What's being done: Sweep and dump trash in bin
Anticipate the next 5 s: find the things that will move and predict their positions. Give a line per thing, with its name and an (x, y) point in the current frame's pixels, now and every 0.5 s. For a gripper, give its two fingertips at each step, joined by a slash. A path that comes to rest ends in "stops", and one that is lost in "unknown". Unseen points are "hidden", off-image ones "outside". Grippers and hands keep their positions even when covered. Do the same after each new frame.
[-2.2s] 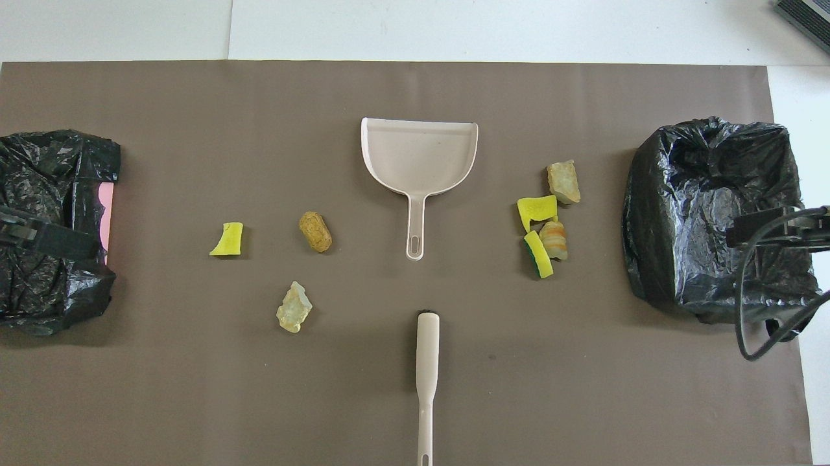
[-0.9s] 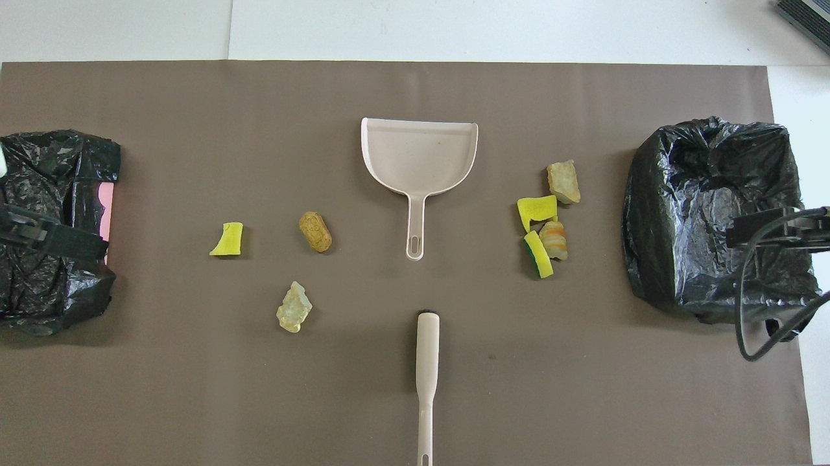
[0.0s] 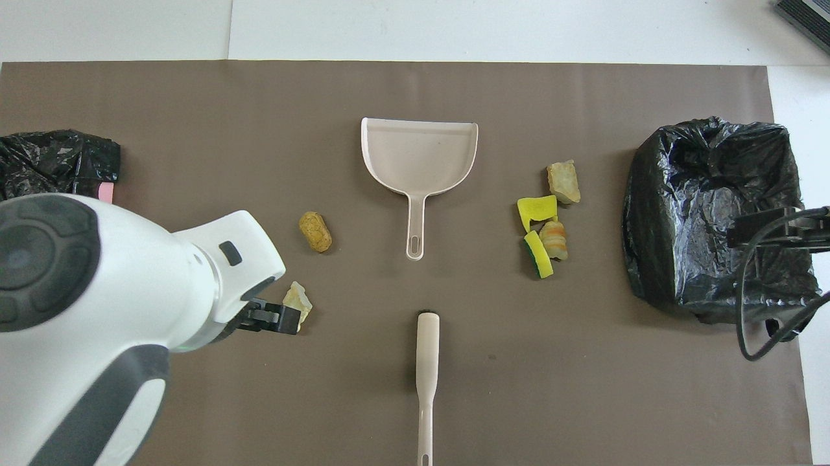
beige hand brush: (427, 386) (427, 386) (427, 386) (427, 386) (427, 386) (426, 386) (377, 361) (304, 316) (226, 267) (186, 245) (197, 260)
robot's left gripper: (282, 319)/(212, 307) (368, 378)/(304, 366) (434, 413)/(379, 403) (445, 426)/(395, 417) (446, 434)/(397, 425) (429, 429)/(413, 426) (399, 413)/(385, 412) (308, 345)/(292, 348) (216, 290)/(201, 292) (179, 281)/(165, 280) (184, 298)/(172, 293)
robot's right gripper: (810, 243)/(734, 238) (810, 243)/(735, 238) (810, 245)/(735, 240) (811, 246)/(735, 241) (811, 249)/(736, 243) (812, 251)/(737, 245) (806, 249)/(731, 245) (676, 220)/(607, 215) (545, 204)/(487, 195) (447, 221)/(397, 216) (441, 223)/(393, 220)

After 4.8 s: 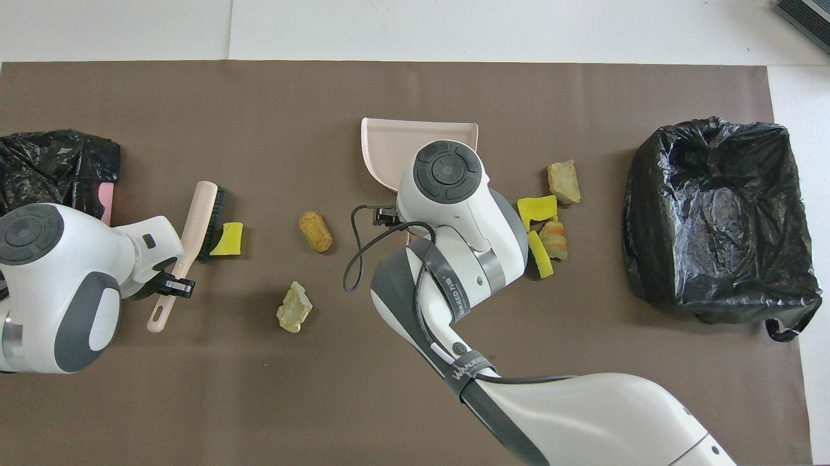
beige dustpan: (419, 166) (419, 166) (419, 166) (434, 157) (448, 169) (445, 225) (438, 280) (426, 310) (421, 316) (401, 316) (398, 315)
beige hand brush: (187, 252) (209, 268) (238, 287) (247, 245) (259, 221) (270, 204) (265, 226) (229, 244) (186, 237) (214, 248) (272, 283)
small yellow sponge piece: (228, 241) (246, 255) (276, 277) (278, 274) (278, 274) (278, 274) (278, 274) (278, 274) (278, 274) (278, 275) (292, 286)
brown nugget: (315, 232) (315, 232) (315, 232) (315, 232) (315, 232) (315, 232) (316, 248) (316, 256) stops
robot's left gripper: (180, 289)/(167, 286) (210, 312)/(198, 305) (224, 315)/(212, 309) (233, 281)/(221, 275) (230, 244)/(221, 234) (238, 219)/(233, 207) (222, 248)/(220, 235) (185, 268)/(181, 254) (161, 271)/(150, 262) (200, 280)/(188, 274) (268, 332)/(257, 325)
robot's right gripper: (440, 224)/(391, 221) (438, 221)/(391, 218) (426, 220)/(403, 218) (447, 201)/(430, 202) (497, 233)/(483, 244) (516, 259)/(512, 275) (506, 290)/(504, 307) (492, 309)/(491, 327) (487, 302)/(488, 319) (466, 313)/(465, 329) (466, 316)/(464, 333)

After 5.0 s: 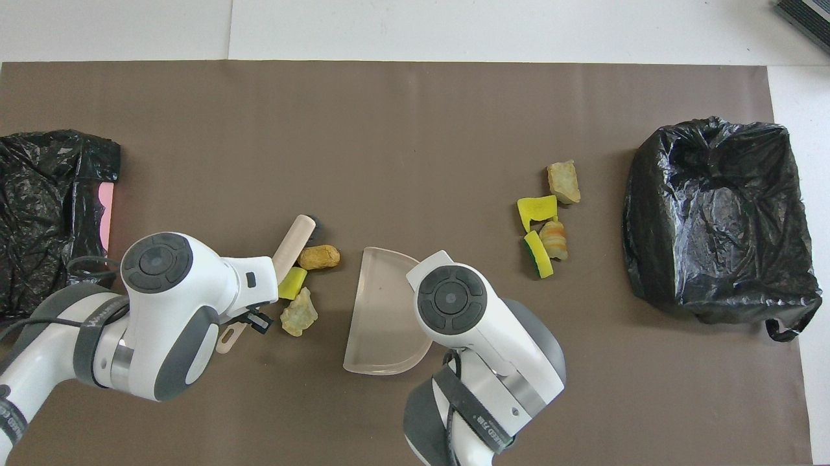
beige dustpan: (398, 315) (398, 315) (398, 315) (409, 320) (412, 322) (412, 322) (412, 322) (413, 322) (431, 309) (547, 268) (639, 242)
beige hand brush: (270, 281) (319, 326) (320, 327) (281, 373) (285, 398) (338, 380) (375, 363) (369, 354) (329, 353) (369, 390) (396, 417)
small yellow sponge piece: (290, 283) (330, 345) (330, 346) (328, 346) (328, 346) (357, 338) (400, 320) (412, 310) (428, 299) (541, 260) (629, 236)
brown nugget: (319, 256) (374, 295) (386, 313) (395, 322) (399, 325) (402, 324) (424, 319) (429, 307) (448, 297) (568, 259) (661, 236)
pale pastry scrap: (300, 312) (309, 366) (309, 366) (309, 366) (309, 366) (340, 350) (387, 331) (396, 328) (411, 319) (519, 280) (605, 256)
robot's left gripper: (266, 330)/(255, 323) (329, 369)/(317, 363) (317, 368)/(302, 365) (294, 405)/(279, 411) (304, 430)/(290, 439) (364, 406)/(352, 413) (396, 393)/(383, 397) (376, 392)/(362, 396) (339, 379)/(325, 383) (380, 420)/(366, 422) outside
robot's right gripper: (466, 316)/(464, 333) (467, 317)/(464, 333) (468, 316)/(466, 332) (476, 309)/(476, 326) (478, 307)/(479, 324) (479, 307)/(480, 324) (480, 307)/(481, 323) (480, 307)/(481, 323) (506, 297)/(505, 314) (623, 266)/(622, 285) (774, 248)/(772, 268)

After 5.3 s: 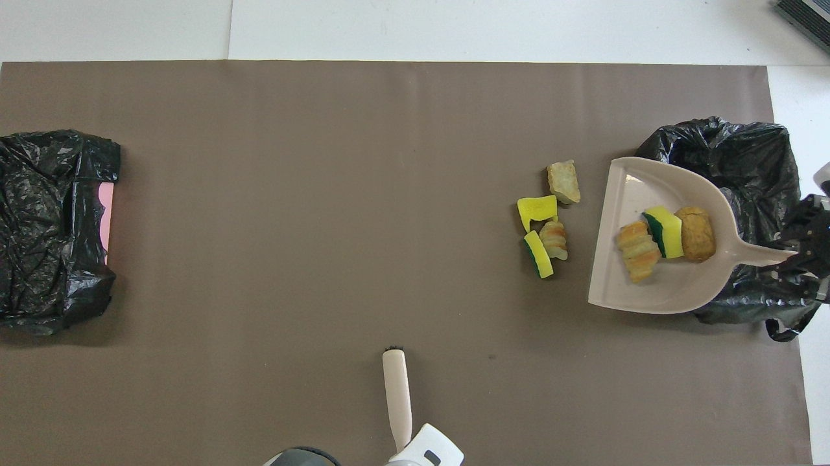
beige dustpan: (674, 238) (799, 225) (807, 218) (815, 215) (823, 212) (753, 196) (613, 167) (479, 174) (424, 177) (398, 177) (399, 180)
small yellow sponge piece: (663, 232) (787, 218) (791, 211) (731, 248) (734, 252) hidden hidden (734, 252) stops
brown nugget: (695, 233) (818, 213) (814, 197) (725, 216) (724, 221) hidden hidden (726, 220) stops
pale pastry scrap: (638, 251) (765, 241) (774, 236) (746, 272) (744, 276) hidden hidden (744, 276) stops
robot's left gripper: outside outside (438, 425)/(386, 430) (368, 310)/(308, 307) (240, 226)/(169, 213) (128, 225)/(46, 213) (87, 228)/(3, 218) (51, 228)/outside (51, 229)/outside stops
robot's right gripper: outside outside outside outside outside (803, 196)/(796, 218) (615, 225)/(599, 239) (481, 241)/(464, 245) (403, 238)/(386, 238) (405, 235)/(389, 234) (415, 235)/(379, 236)

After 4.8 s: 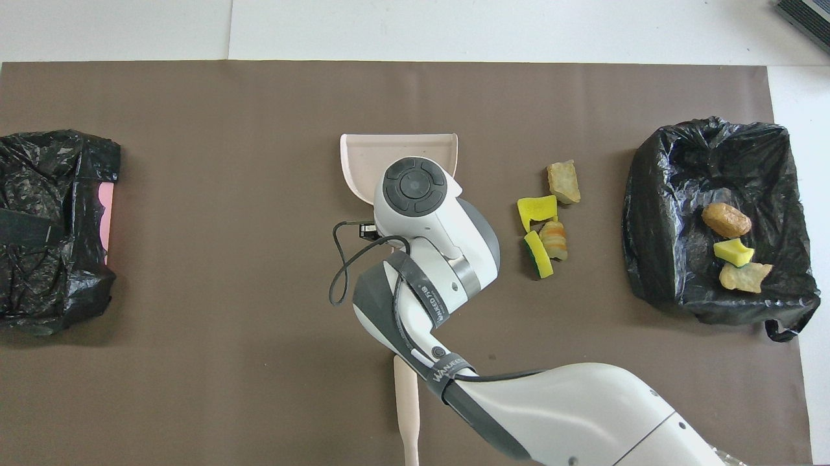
beige dustpan: (399, 180) (399, 180) (399, 180) (399, 180) (399, 180) (399, 180) (399, 180) (403, 179) (406, 179) (400, 201) (404, 241)
beige hand brush: (409, 425) (409, 425) (409, 425) (409, 425) (409, 425) (409, 425) (405, 419) (431, 394) (500, 352) (566, 290) (602, 216)
robot's left gripper: (49, 234)/outside (55, 236)/outside (152, 234)/(74, 212) (322, 213)/(259, 198) (411, 236)/(360, 227) (419, 247)/(371, 241) (420, 241)/(376, 235) (406, 231)/(389, 229) (401, 231)/(386, 227) (362, 255)/(349, 243) (358, 273)/(350, 258)
robot's right gripper: (407, 236)/(388, 236) (426, 241)/(377, 242) (438, 317)/(381, 320) (434, 432)/(379, 443) outside outside (411, 457)/(397, 461) (438, 438)/(424, 442) (518, 388)/(503, 392) (597, 312)/(582, 314) (627, 227)/(612, 231)

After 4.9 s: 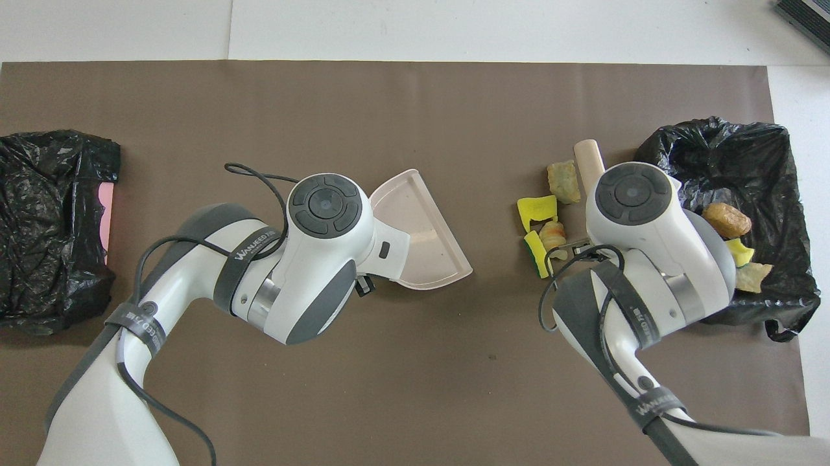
beige dustpan: (403, 241) (407, 245) (421, 261) (422, 265) (421, 265) (421, 265) (421, 265) (421, 265) (421, 265) (405, 255) (331, 228)
beige hand brush: (602, 220) (606, 197) (572, 207) (517, 226) (486, 250) (573, 261) (582, 288) (509, 301) (474, 296) (492, 296) (459, 341)
tan bread chunk: (563, 181) (563, 181) (548, 188) (496, 206) (426, 240) (411, 247) (411, 247) (410, 247) (405, 247) (387, 236) (316, 207)
notched yellow sponge piece: (536, 210) (536, 210) (523, 216) (497, 238) (481, 260) (481, 265) (481, 265) (440, 286) (420, 289) (399, 280) (317, 255)
yellow-green sponge piece: (538, 254) (538, 254) hidden hidden hidden (530, 259) (518, 267) (466, 275) (438, 274) (423, 264) (351, 243)
orange-striped croissant piece: (554, 239) (554, 239) hidden hidden hidden (551, 239) (547, 239) (475, 245) (437, 243) (416, 234) (349, 209)
robot's left gripper: (356, 270)/(349, 256) (372, 285)/(365, 269) (370, 294)/(363, 279) (369, 293)/(362, 278) (369, 293)/(362, 278) (369, 292)/(363, 277) (369, 293)/(363, 278) (369, 293)/(363, 278) (367, 291)/(361, 276) (338, 273)/(334, 257) (273, 243)/(271, 226)
robot's right gripper: (623, 240)/(609, 243) (606, 221)/(593, 225) (547, 247)/(534, 250) (461, 285)/(448, 289) (479, 291)/(466, 294) (604, 292)/(590, 295) (604, 324)/(590, 327) (515, 335)/(503, 338) (482, 330)/(469, 333) (517, 339)/(502, 341) (467, 383)/(452, 383)

